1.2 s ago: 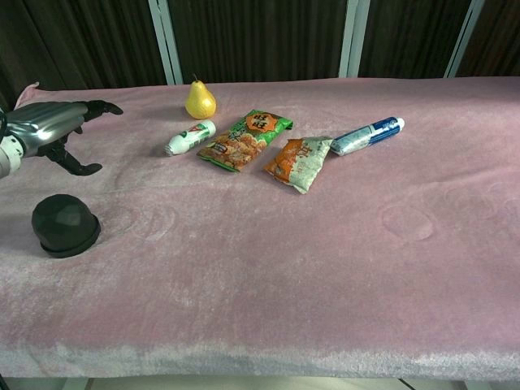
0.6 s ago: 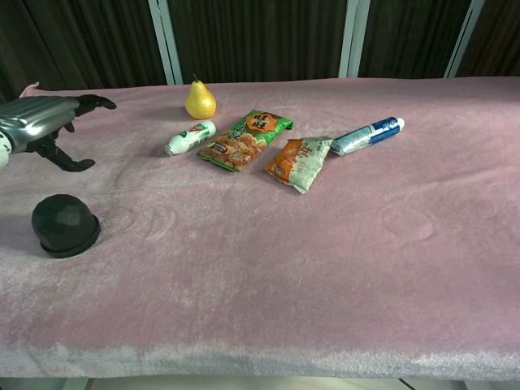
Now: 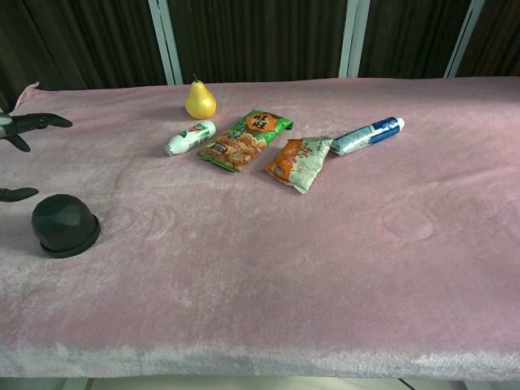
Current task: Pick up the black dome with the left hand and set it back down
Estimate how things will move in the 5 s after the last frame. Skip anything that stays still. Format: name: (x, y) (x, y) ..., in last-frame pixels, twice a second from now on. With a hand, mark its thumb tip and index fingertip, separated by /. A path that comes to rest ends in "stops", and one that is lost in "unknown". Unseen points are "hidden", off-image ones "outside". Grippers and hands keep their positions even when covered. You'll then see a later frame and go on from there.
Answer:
black dome cup: (64, 223) (64, 223) (64, 223) (66, 221) (56, 216) (20, 163) (19, 144) (23, 153) (10, 154) (47, 163) (58, 192)
black round base tray: (70, 235) (70, 235) (70, 235) (72, 234) (64, 227) (27, 178) (34, 160) (41, 167) (19, 164) (68, 175) (73, 203)
left robot hand: (37, 191)/(71, 124) (46, 223)/(83, 155) (62, 245)/(98, 178) (70, 249)/(104, 185) (64, 242)/(93, 195) (24, 195)/(51, 150) (27, 174)/(52, 127) (37, 182)/(61, 138) (25, 187)/(48, 144) (64, 189)/(83, 145) (71, 216)/(92, 175)

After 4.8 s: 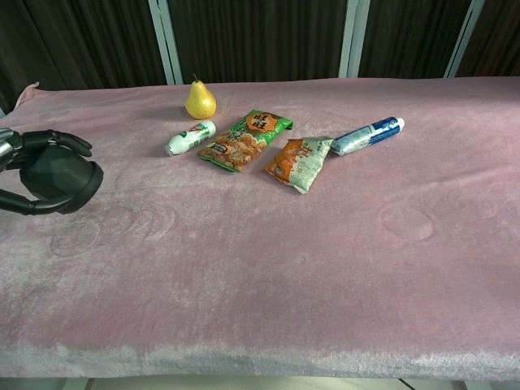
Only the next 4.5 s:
black dome cup: (56, 173) (60, 219) (60, 220) (55, 219) (59, 216) (60, 215) (61, 211) (51, 193) (18, 200) (2, 226)
black round base tray: (76, 186) (67, 227) stops
left robot hand: (71, 197)/(91, 155) (71, 245)/(93, 205) (69, 247)/(97, 193) (58, 248)/(91, 193) (55, 242)/(89, 177) (51, 235)/(86, 168) (55, 226)/(81, 178) (46, 208)/(71, 162) (9, 218)/(34, 168) (0, 241)/(12, 180)

